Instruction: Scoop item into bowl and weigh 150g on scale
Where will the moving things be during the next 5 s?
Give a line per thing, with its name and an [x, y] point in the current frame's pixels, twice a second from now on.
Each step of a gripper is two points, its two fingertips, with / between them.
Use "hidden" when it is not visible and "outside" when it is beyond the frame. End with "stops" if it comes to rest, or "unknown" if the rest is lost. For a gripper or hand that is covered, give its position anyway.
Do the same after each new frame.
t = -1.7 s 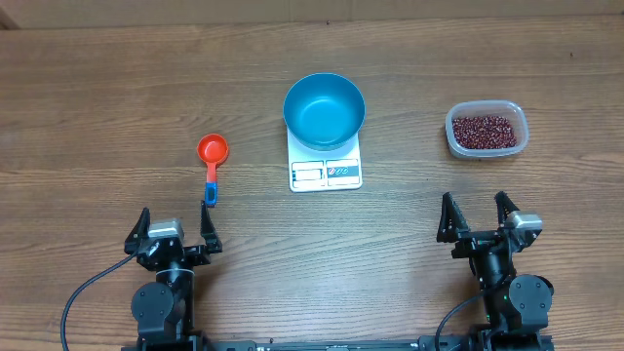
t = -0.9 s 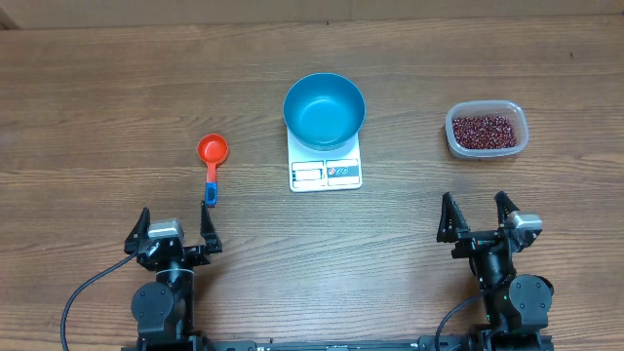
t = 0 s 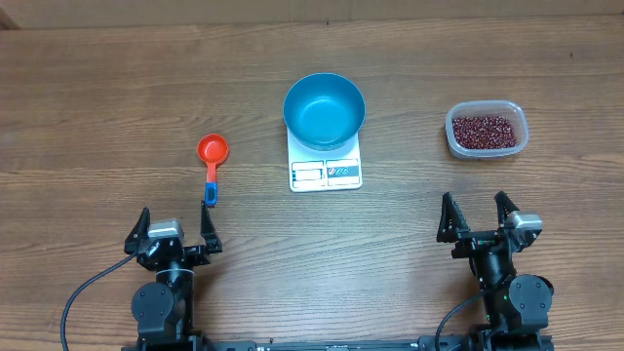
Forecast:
robot's left gripper: [149, 210]/[203, 203] [149, 210]/[203, 203] [149, 210]/[203, 203] [149, 209]/[202, 203] [156, 210]/[210, 208] [153, 201]/[208, 202] [152, 178]/[208, 181] [155, 170]/[208, 173] [159, 159]/[211, 162] [163, 147]/[213, 150] [160, 151]/[207, 154]

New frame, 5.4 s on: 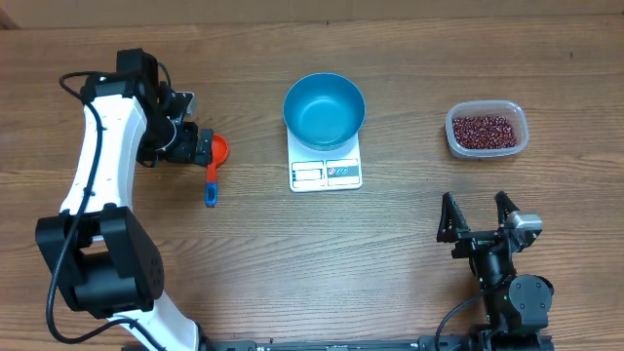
robot's left gripper: [166, 157]/[211, 160] [166, 153]/[211, 156] [165, 147]/[210, 150] [167, 140]/[211, 143] [174, 146]/[215, 148] [173, 143]/[215, 146] [170, 145]/[212, 149] [179, 142]/[221, 147] [183, 150]/[223, 155] [185, 151]/[219, 155] [191, 152]/[211, 154]

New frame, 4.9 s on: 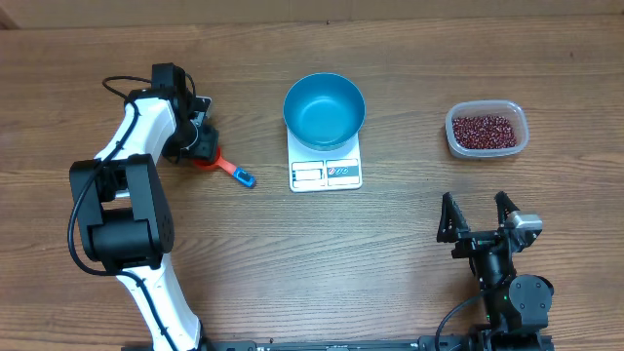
red measuring scoop with blue handle tip: [220, 164] [225, 156] [229, 152] [234, 151] [238, 143] [230, 129] [229, 116] [253, 111] [291, 125] [320, 147] [320, 153]
robot's left gripper: [189, 151]/[214, 154] [197, 152]/[205, 153] [201, 152]/[202, 153] [203, 154]/[203, 154] [212, 138]/[213, 138] [194, 133]/[194, 134] [195, 113]/[195, 113] [221, 109]/[221, 109] [264, 120]/[264, 120] [294, 140]/[294, 140] [296, 144]/[296, 144]
robot's right gripper: [448, 195]/[496, 193] [448, 195]/[496, 193] [448, 195]/[496, 193] [448, 195]/[496, 193] [448, 195]/[496, 193] [448, 195]/[496, 193] [448, 195]/[496, 193] [448, 195]/[496, 193] [448, 195]/[496, 193] [448, 195]/[496, 193] [435, 202]/[474, 200]

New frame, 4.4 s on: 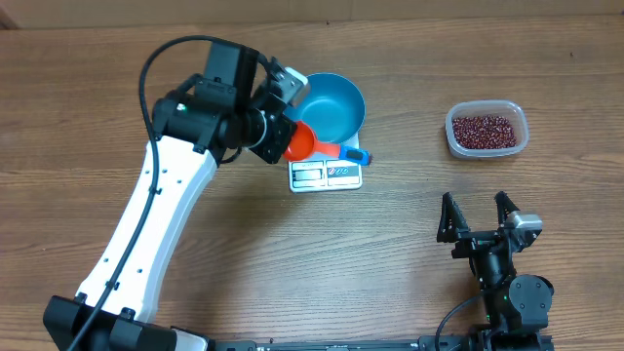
red measuring scoop with blue handle tip: [320, 146] [320, 152] [320, 158] [320, 164] [322, 162] [329, 155] [336, 150] [341, 148] [345, 148] [350, 151] [354, 153]
robot's left gripper: [291, 134]/[291, 135] [296, 144]/[296, 144] [296, 144]/[296, 144] [296, 144]/[296, 144] [296, 143]/[297, 143] [297, 139]/[298, 140] [308, 142]/[308, 142] [309, 143]/[310, 143] [310, 144]/[310, 144] [314, 147]/[315, 147] [319, 150]/[319, 150]
robot's right gripper: [448, 195]/[496, 193] [437, 199]/[477, 196] [448, 201]/[487, 199] [434, 168]/[462, 171] [406, 167]/[415, 168] [387, 155]/[392, 171] [366, 155]/[372, 167] [359, 151]/[367, 161] [360, 148]/[369, 159] [362, 145]/[370, 157] [363, 143]/[372, 155]

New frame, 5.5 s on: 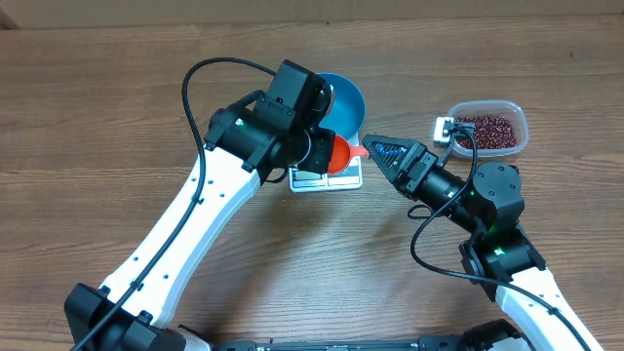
red measuring scoop with blue handle tip: [355, 153] [369, 162] [369, 162] [369, 162] [368, 162] [367, 161] [366, 161] [365, 161] [362, 158] [355, 151] [345, 146]
robot's left gripper: [320, 151]/[320, 151] [334, 159]/[334, 159] [334, 159]/[334, 159] [335, 157]/[335, 158] [332, 155]/[332, 155] [331, 154]/[331, 154] [330, 154]/[330, 154] [330, 153]/[330, 153] [328, 152]/[328, 152] [311, 142]/[311, 143] [310, 144]/[311, 144]
robot's right gripper: [367, 140]/[375, 152] [367, 139]/[375, 150] [369, 142]/[374, 149] [370, 143]/[375, 150] [369, 144]/[374, 151] [367, 146]/[372, 153] [365, 149]/[371, 155] [365, 149]/[370, 155] [363, 151]/[369, 157] [361, 153]/[367, 159] [359, 154]/[367, 161]

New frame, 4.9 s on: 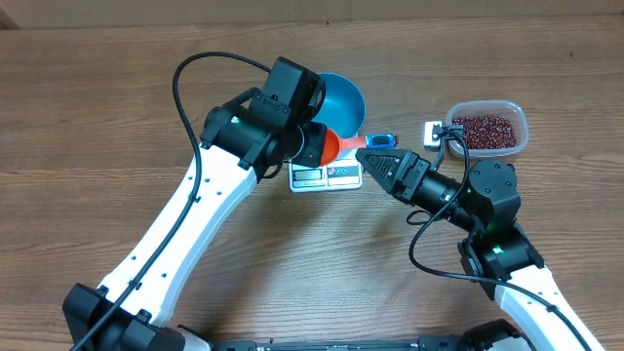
red measuring scoop with blue handle tip: [344, 145] [349, 151] [350, 153] [353, 155] [355, 157] [357, 158] [359, 163] [369, 170] [400, 182] [439, 190] [450, 191]
robot's left gripper: [308, 142]/[308, 142] [313, 148]/[314, 148] [316, 149]/[316, 149] [318, 150]/[318, 150] [321, 152]/[321, 152] [316, 151]/[331, 156] [295, 154]/[342, 170] [265, 158]/[317, 178] [265, 154]/[317, 174] [276, 143]/[328, 163] [308, 163]/[324, 169]
robot's right gripper: [359, 154]/[367, 161] [364, 148]/[374, 157] [366, 145]/[374, 152] [366, 145]/[374, 152] [368, 147]/[372, 151] [370, 150]/[370, 150] [371, 155]/[371, 155] [381, 164]/[381, 164] [410, 174]/[410, 174] [456, 186]/[456, 186] [461, 186]/[461, 186]

